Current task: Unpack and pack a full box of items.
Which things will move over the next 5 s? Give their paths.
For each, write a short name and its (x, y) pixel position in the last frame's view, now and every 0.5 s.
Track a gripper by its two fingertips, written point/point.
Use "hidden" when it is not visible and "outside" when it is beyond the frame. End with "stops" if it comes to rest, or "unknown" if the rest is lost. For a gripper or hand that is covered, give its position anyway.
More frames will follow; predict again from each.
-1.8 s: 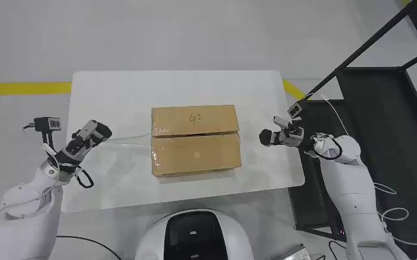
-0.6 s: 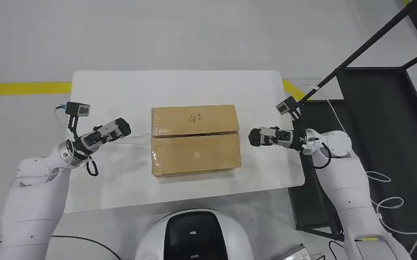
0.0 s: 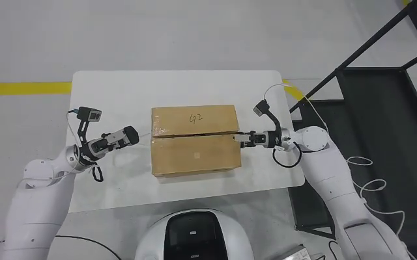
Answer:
robot's left gripper: (139, 132)/(122, 133) (133, 128)/(113, 129) (146, 139)/(127, 137) (153, 138)/(140, 135) (157, 115)/(138, 109) (156, 90)/(138, 81) (156, 90)/(138, 81) (155, 79)/(145, 67) (159, 86)/(159, 73) (157, 95)/(164, 84) (148, 87)/(154, 79)
robot's right gripper: (235, 138)/(232, 139) (237, 152)/(230, 154) (228, 196)/(226, 190) (225, 202)/(225, 193) (227, 202)/(229, 193) (230, 197)/(231, 188) (230, 196)/(231, 188) (230, 196)/(231, 188) (230, 196)/(231, 188) (223, 202)/(227, 192) (214, 201)/(221, 190)

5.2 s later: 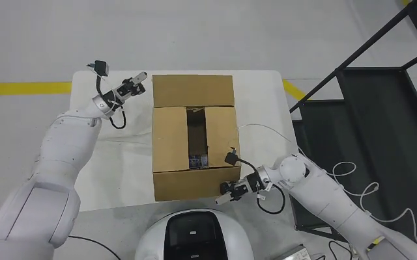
robot's left gripper: (144, 82)/(145, 74) (133, 95)/(115, 85) (137, 153)/(111, 147) (136, 154)/(105, 146) (130, 143)/(114, 134) (118, 123)/(88, 116) (114, 128)/(80, 120) (129, 135)/(114, 120) (141, 144)/(135, 129) (137, 129)/(125, 117) (168, 125)/(163, 113)
robot's right gripper: (217, 202)/(220, 191) (207, 179)/(213, 172) (179, 159)/(193, 160) (180, 159)/(194, 160) (176, 149)/(194, 155) (157, 147)/(163, 159) (114, 169)/(136, 169) (138, 145)/(155, 150) (192, 136)/(198, 145) (207, 140)/(210, 149) (231, 133)/(230, 146)

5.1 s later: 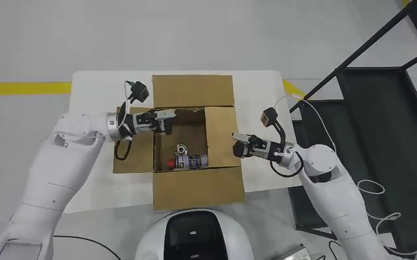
cardboard box: (195, 139) (195, 139) (195, 139) (197, 137) (198, 137) (198, 136) (198, 136) (194, 136) (190, 136) stops
dark metal cylinder: hidden hidden hidden hidden (221, 148) (221, 148) (221, 148) (217, 146) (213, 145) stops
robot's left gripper: (175, 126)/(174, 112) (184, 122)/(188, 110) (196, 122)/(211, 113) (212, 116)/(226, 110) (235, 118)/(239, 116) (227, 101)/(226, 100) (187, 122)/(174, 130) (141, 124)/(120, 139) (140, 135)/(118, 141) (132, 142)/(108, 146) (129, 142)/(104, 145)
robot's right gripper: (234, 133)/(232, 147) (235, 134)/(233, 147) (225, 150)/(226, 160) (218, 164)/(222, 173) (217, 168)/(219, 175) (255, 143)/(246, 154) (256, 128)/(253, 145) (239, 118)/(242, 134) (227, 109)/(234, 124) (196, 129)/(219, 124) (193, 129)/(218, 124)

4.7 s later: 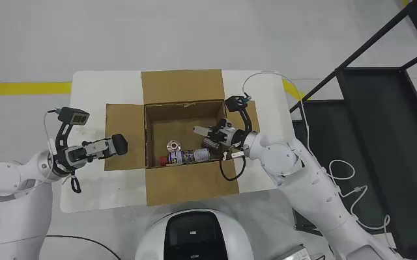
robot's left gripper: (129, 142)/(104, 145) (129, 142)/(104, 145) (129, 142)/(104, 145) (129, 142)/(104, 145) (130, 142)/(104, 145) (98, 142)/(57, 148) stops
robot's right gripper: (193, 129)/(218, 124) (193, 129)/(218, 124) (193, 129)/(218, 124) (193, 129)/(218, 124) (193, 130)/(218, 124) (188, 141)/(210, 116) (189, 142)/(210, 116) (192, 148)/(208, 124) (197, 147)/(211, 126) (201, 148)/(214, 128) (204, 143)/(209, 136)

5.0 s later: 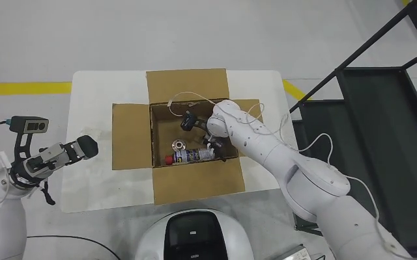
dark metal cylinder: hidden hidden hidden (208, 139) (208, 139) (212, 136) (216, 133) (220, 129) (256, 122) (276, 120) (276, 125)
robot's right gripper: (204, 143)/(209, 136) (195, 130)/(200, 122) (195, 134)/(201, 127) (197, 148)/(215, 123) (200, 148)/(214, 129) (202, 137)/(209, 127) (214, 135)/(222, 123) (216, 133)/(224, 122) (251, 118)/(260, 109) (271, 119)/(281, 115) (269, 124)/(279, 122)

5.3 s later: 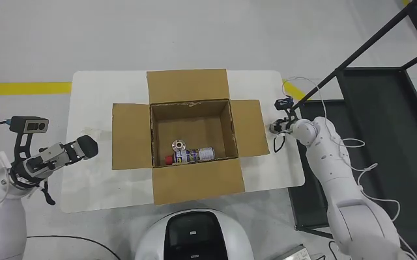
spray can with red cap: (190, 156) (190, 156) (190, 156) (190, 156) (190, 156) (190, 156) (190, 156) (190, 156) (190, 155) (188, 151) (186, 144)
robot's right gripper: (268, 126)/(282, 123) (275, 104)/(305, 100) (242, 141)/(264, 110) (241, 142)/(262, 112) (208, 148)/(215, 109) (203, 147)/(208, 108) (199, 149)/(197, 113) (192, 157)/(188, 124) (192, 162)/(187, 131) (191, 162)/(188, 132) (187, 150)/(185, 136)

